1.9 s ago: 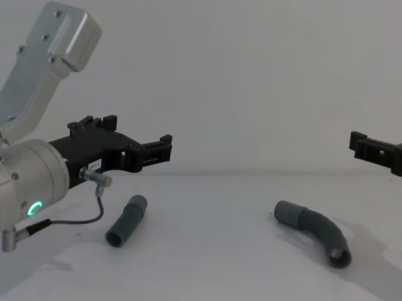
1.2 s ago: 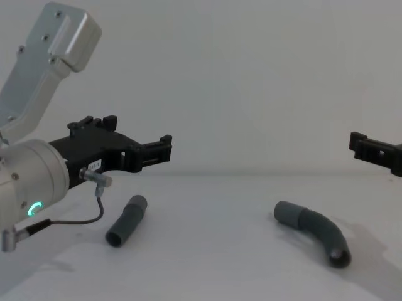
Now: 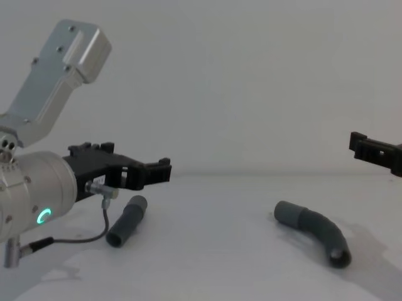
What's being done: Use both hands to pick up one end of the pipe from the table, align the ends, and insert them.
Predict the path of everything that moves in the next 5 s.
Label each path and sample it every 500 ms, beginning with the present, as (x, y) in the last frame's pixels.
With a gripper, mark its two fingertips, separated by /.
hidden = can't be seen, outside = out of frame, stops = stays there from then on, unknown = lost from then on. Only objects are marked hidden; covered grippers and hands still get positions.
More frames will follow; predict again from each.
gray hose with white connector: (129, 219) (129, 219) (129, 219) (129, 219) (129, 219) (129, 219) (132, 219) (137, 218) stops
robot's left gripper: (112, 148)/(165, 165) (103, 168)/(157, 178) (107, 176)/(160, 182) (106, 192)/(159, 199) (110, 201)/(161, 209) (114, 207)/(165, 215) (120, 206)/(167, 214) (133, 207)/(158, 211) (136, 207)/(156, 210) stops

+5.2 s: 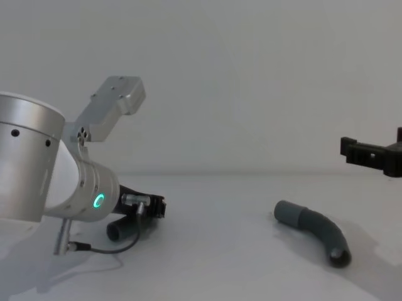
gray hose with white connector: (137, 218) (137, 218) (137, 218) (137, 218) (137, 218) (137, 218) (137, 218) (137, 218) (137, 218) (143, 195) (149, 172)
curved gray corrugated hose: (318, 228) (318, 228) (318, 228) (318, 228) (318, 228) (318, 228) (318, 228) (316, 228) (312, 228) (309, 204) (307, 180)
robot's left gripper: (137, 207)/(156, 210) (137, 207)/(156, 210) (137, 207)/(156, 210) (137, 207)/(156, 210) (137, 207)/(156, 210) (137, 207)/(156, 210) (137, 207)/(156, 210) (137, 207)/(156, 210) (137, 207)/(156, 210) (141, 196)/(160, 199) (154, 159)/(173, 165)
robot's right gripper: (342, 143)/(397, 130) (331, 169)/(381, 151) (325, 193)/(372, 176) (311, 209)/(358, 193) (296, 219)/(342, 204) (286, 226)/(332, 211) (282, 230)/(326, 215) (289, 229)/(316, 219) (299, 225)/(308, 222) (297, 217)/(306, 214) (293, 174)/(301, 171)

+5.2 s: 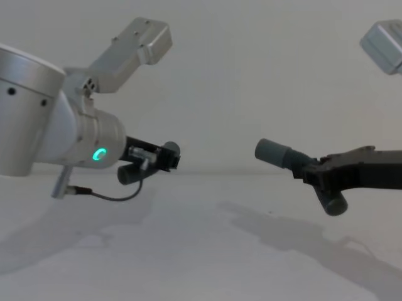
gray hose with white connector: (151, 162) (145, 155) (152, 148) (165, 145) (178, 145) (185, 146) (187, 148) (190, 150) (191, 152) (195, 153) (199, 153)
curved gray corrugated hose: (307, 171) (318, 171) (330, 171) (336, 171) (339, 171) (340, 168) (338, 167) (336, 168) (334, 167) (334, 165) (334, 162)
robot's left gripper: (155, 152)/(172, 159) (149, 144)/(164, 155) (159, 138)/(172, 152) (181, 137)/(190, 153) (194, 137)/(203, 153) (198, 136)/(206, 153) (201, 140)/(209, 157) (203, 142)/(210, 159) (205, 143)/(212, 160) (208, 143)/(216, 161) (212, 144)/(219, 162)
robot's right gripper: (293, 166)/(301, 162) (303, 168)/(308, 162) (316, 173)/(319, 165) (325, 166)/(328, 157) (327, 170)/(330, 161) (327, 172)/(329, 163) (325, 167)/(328, 158) (322, 170)/(325, 161) (320, 169)/(322, 160) (320, 166)/(322, 157) (320, 164)/(322, 155)

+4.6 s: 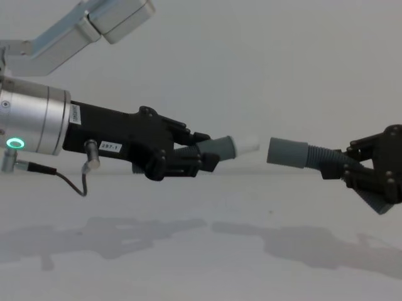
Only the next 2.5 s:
gray hose with white connector: (195, 153) (200, 153) (204, 153) (208, 152) (210, 154) (211, 155)
curved gray corrugated hose: (334, 164) (334, 162) (334, 159) (334, 156) stops
robot's left gripper: (209, 144)/(216, 161) (213, 144)/(220, 161) (217, 144)/(225, 161) (222, 145)/(229, 162) (225, 146)/(232, 163) (226, 147)/(233, 165)
robot's right gripper: (320, 166)/(322, 157) (320, 163)/(322, 154) (320, 160)/(322, 152) (319, 158)/(322, 149) (319, 156)/(321, 147) (319, 155)/(321, 146)

